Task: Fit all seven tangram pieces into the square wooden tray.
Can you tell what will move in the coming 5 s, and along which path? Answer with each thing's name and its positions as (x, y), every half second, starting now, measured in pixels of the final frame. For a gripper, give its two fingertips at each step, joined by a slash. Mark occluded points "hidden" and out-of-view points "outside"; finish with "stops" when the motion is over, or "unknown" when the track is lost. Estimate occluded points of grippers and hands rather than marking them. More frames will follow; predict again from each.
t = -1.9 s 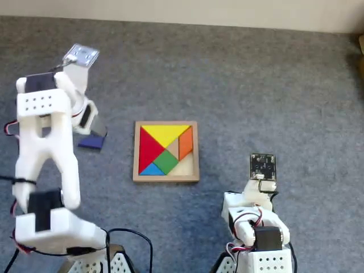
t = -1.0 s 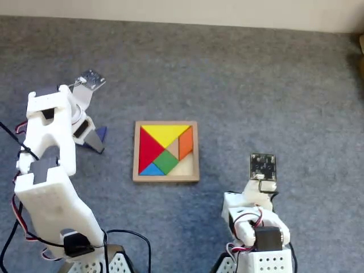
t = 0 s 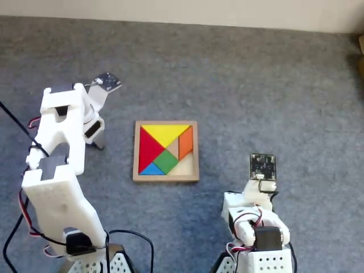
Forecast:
purple triangle tangram piece: hidden hidden (158, 148) (181, 156) (187, 164) (191, 167) (192, 166) (191, 167) (184, 166) stops
left gripper: (102, 148)/(89, 135) (132, 151)/(121, 137) (165, 158)/(154, 144) (189, 166)/(178, 152) (198, 174)/(184, 160) (195, 173)/(181, 159) (190, 171)/(176, 156) (201, 173)/(185, 160) (193, 172)/(178, 159) (191, 172)/(175, 158) (175, 169)/(160, 156)

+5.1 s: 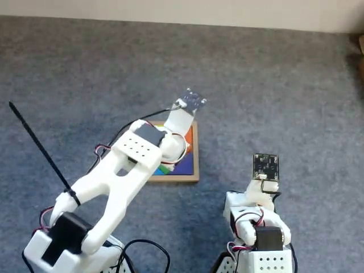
left gripper: (172, 169)/(158, 155) (172, 144)/(150, 140) (171, 147)/(149, 138) (154, 138)/(134, 133) (131, 134)/(112, 132) (124, 146)/(107, 150) (117, 179)/(104, 178) (105, 194)/(96, 193) (102, 196)/(94, 195) stops

